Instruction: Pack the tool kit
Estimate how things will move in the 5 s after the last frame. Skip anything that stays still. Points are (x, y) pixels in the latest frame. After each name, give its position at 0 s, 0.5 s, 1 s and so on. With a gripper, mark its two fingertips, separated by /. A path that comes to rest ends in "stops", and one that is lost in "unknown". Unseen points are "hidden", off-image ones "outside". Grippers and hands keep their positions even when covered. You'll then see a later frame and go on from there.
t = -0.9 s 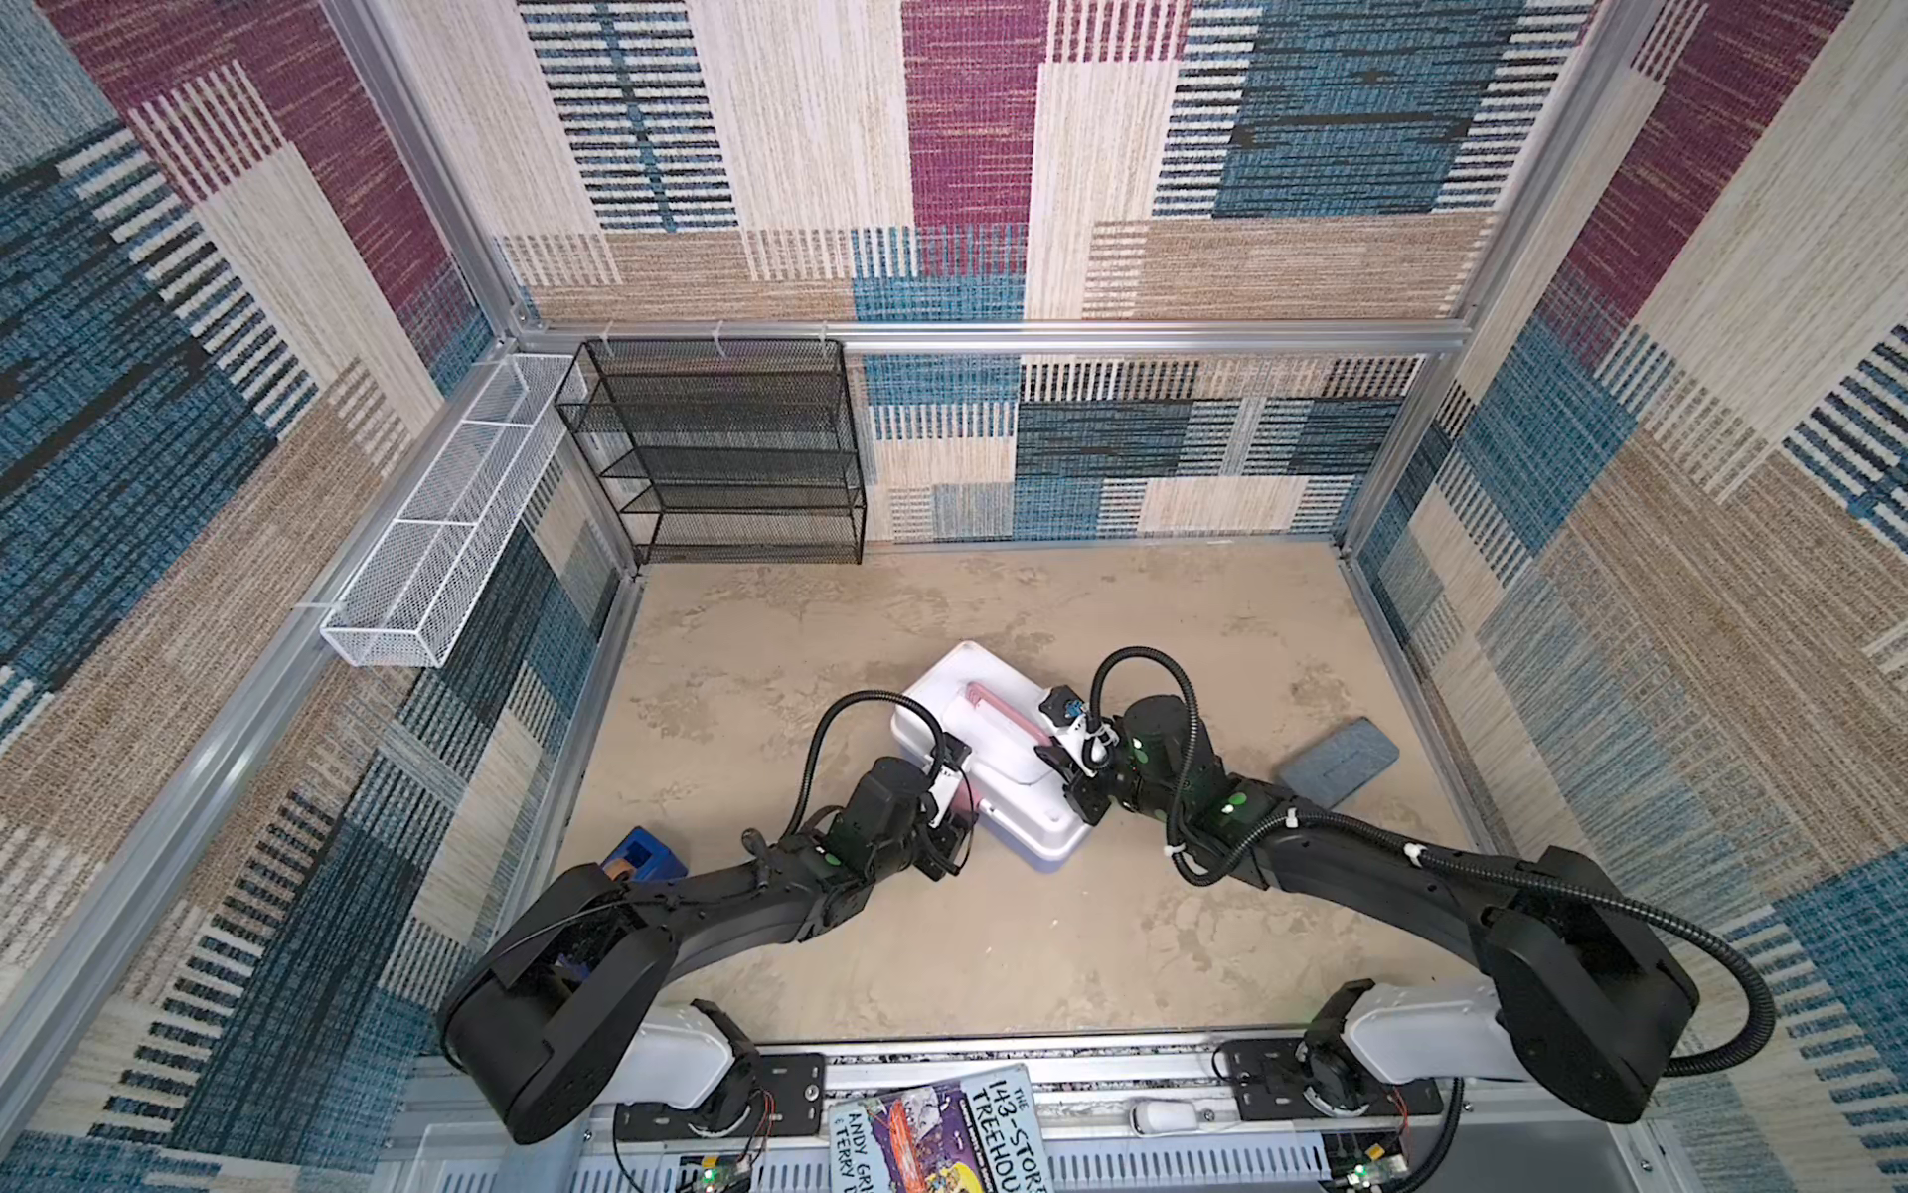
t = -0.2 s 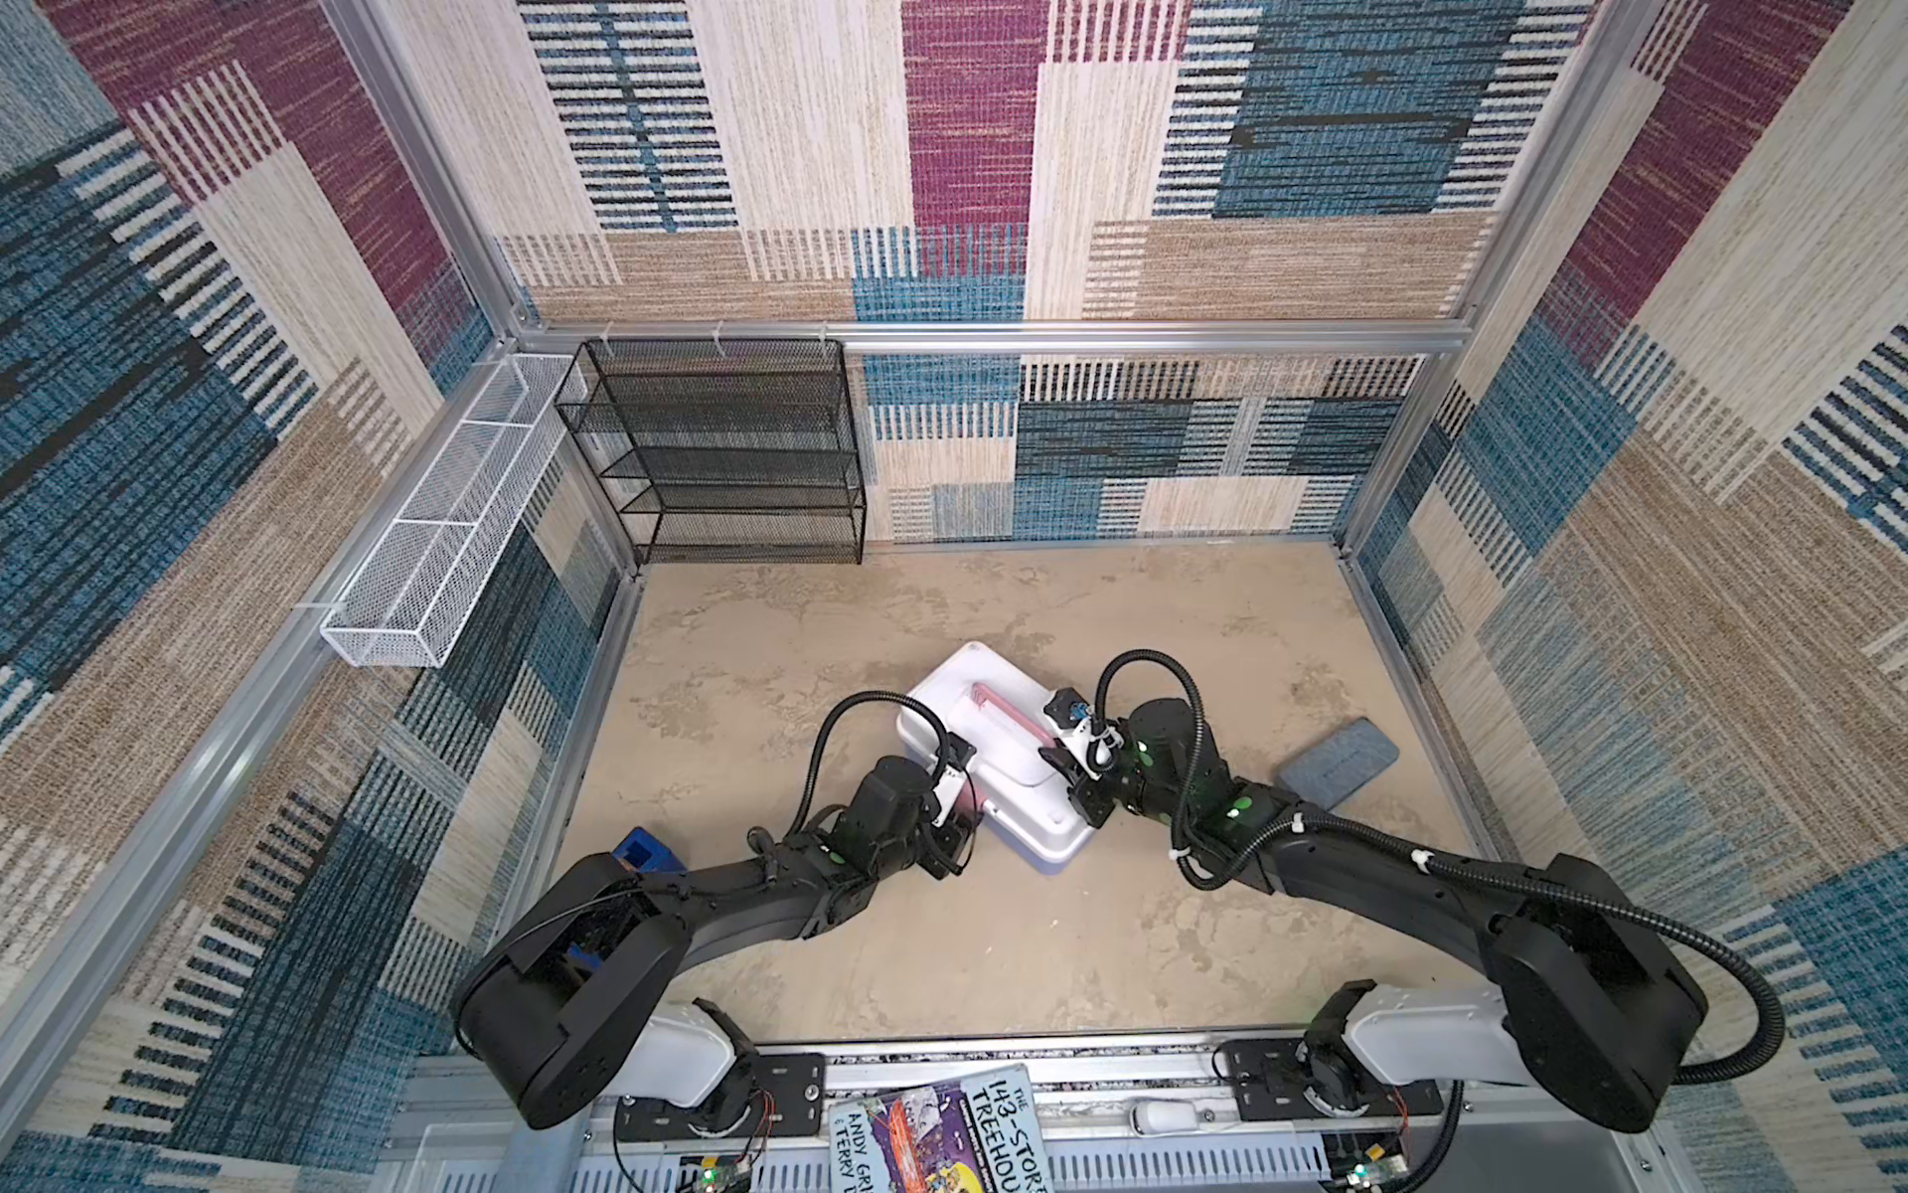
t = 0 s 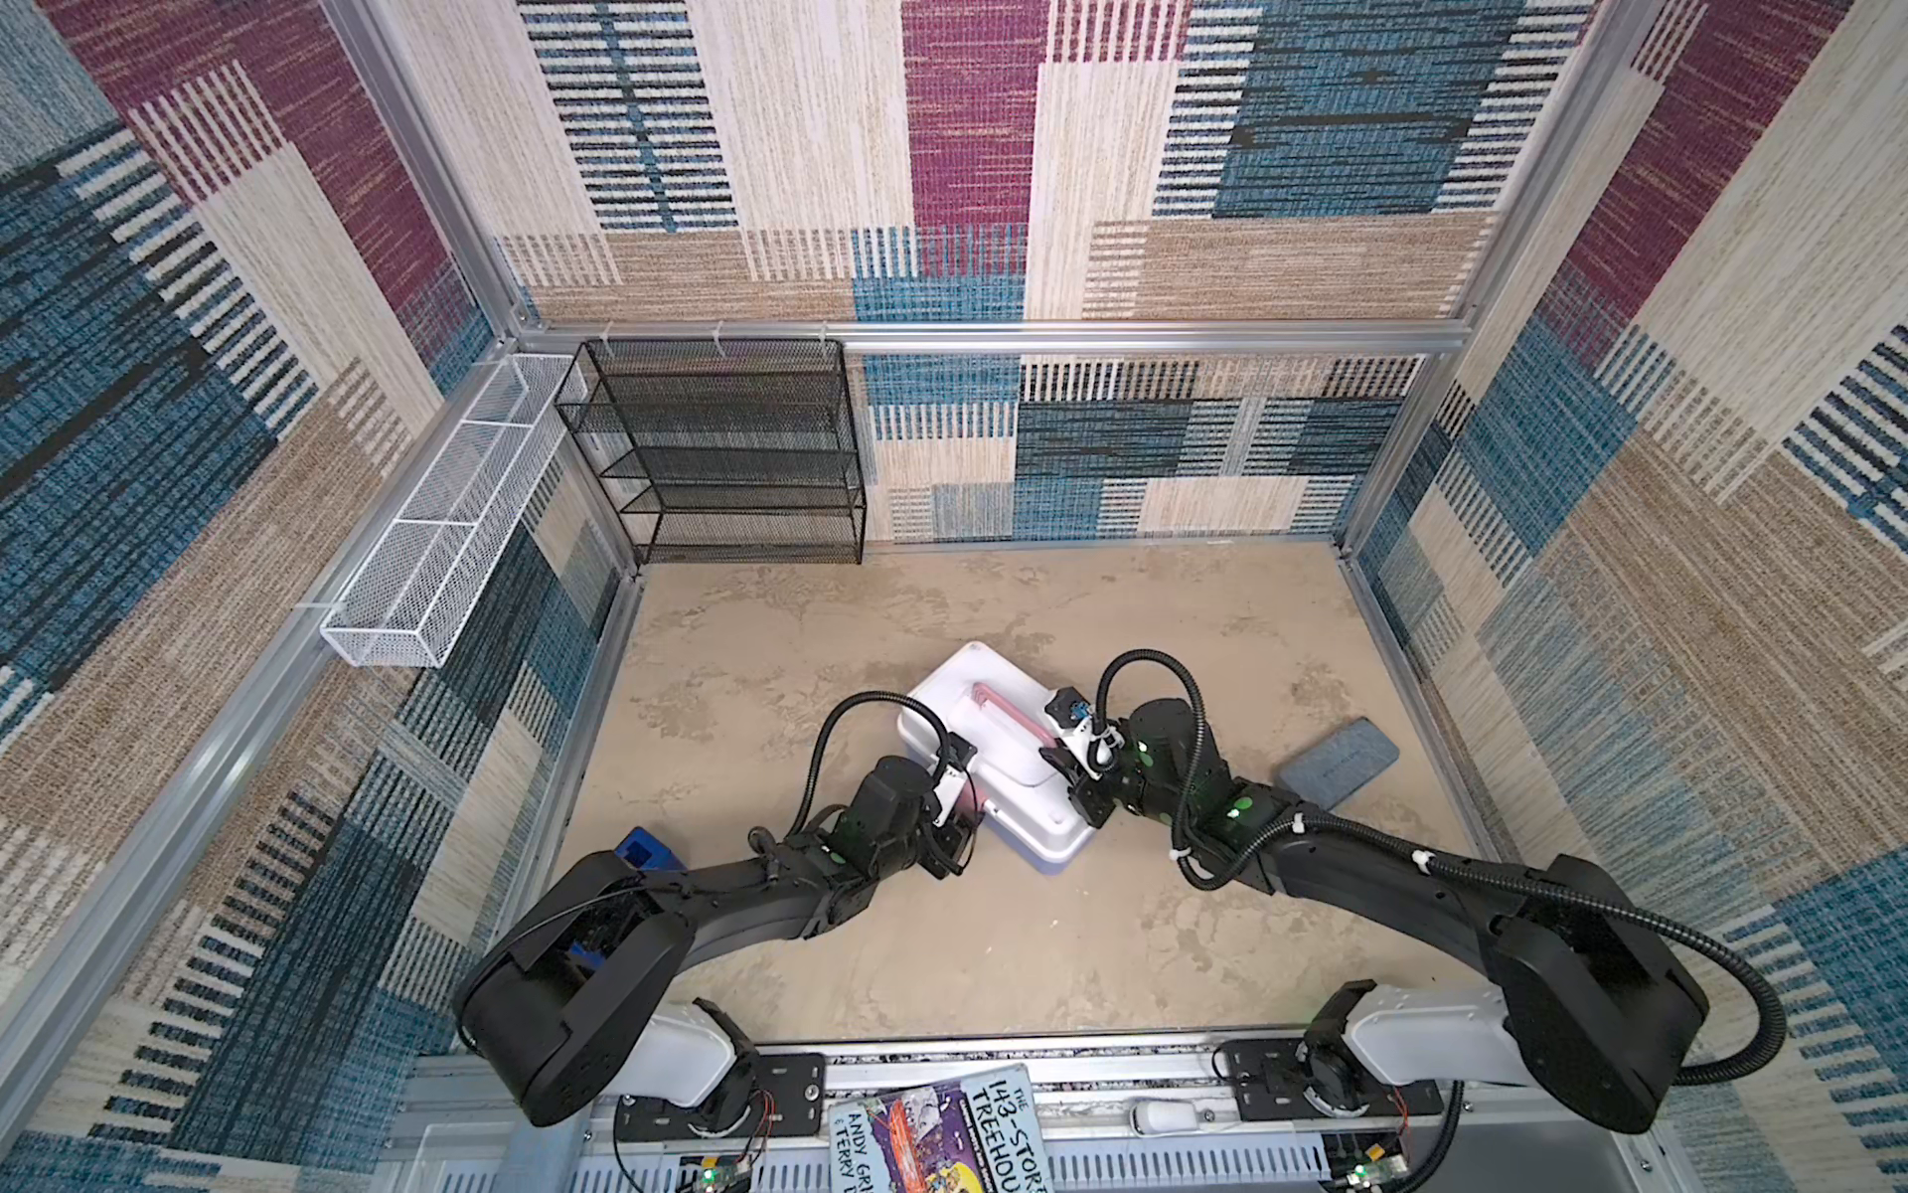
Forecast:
robot's left gripper: (949, 793)/(980, 817) (942, 791)/(983, 822) (930, 802)/(974, 833) (922, 806)/(953, 826) (934, 798)/(955, 810) (938, 796)/(959, 808) (942, 791)/(963, 803) (920, 791)/(957, 810) (904, 790)/(949, 810) (899, 792)/(945, 812) (888, 782)/(942, 803)
robot's right gripper: (1041, 756)/(1046, 749) (1040, 756)/(1046, 749) (1040, 756)/(1046, 749) (1040, 756)/(1046, 749) (1040, 755)/(1046, 749) (1042, 756)/(1047, 749) (1042, 756)/(1048, 749) (1037, 773)/(1064, 742) (1025, 777)/(1056, 742) (995, 803)/(1019, 768) (1025, 773)/(1070, 725)

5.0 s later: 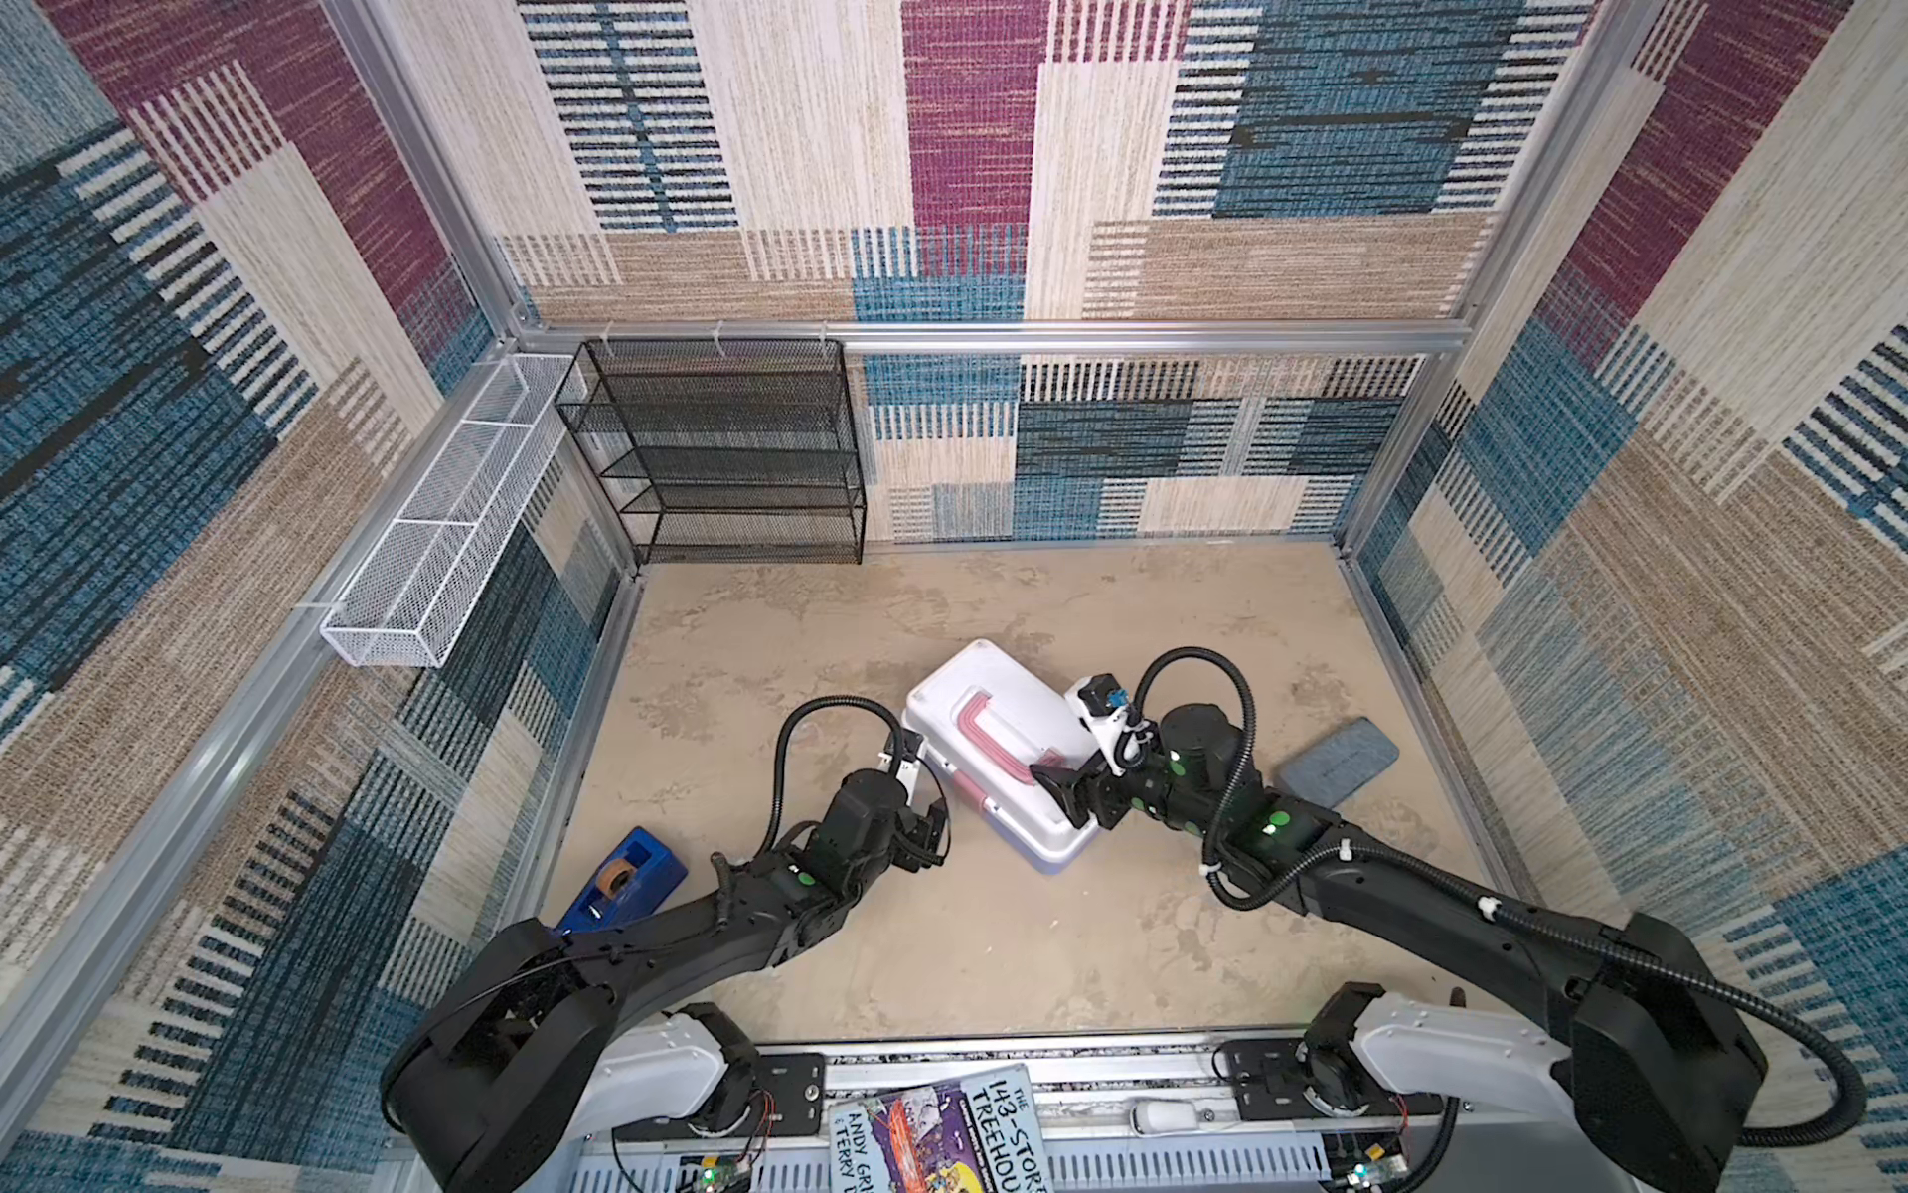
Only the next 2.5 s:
robot's left gripper: (886, 781)/(942, 802) (857, 753)/(929, 771) (824, 741)/(902, 754) (769, 725)/(852, 729) (703, 732)/(780, 726) (715, 719)/(789, 715)
robot's right gripper: (1034, 767)/(1081, 720) (1175, 706)/(1252, 694) (1220, 698)/(1292, 699) stops

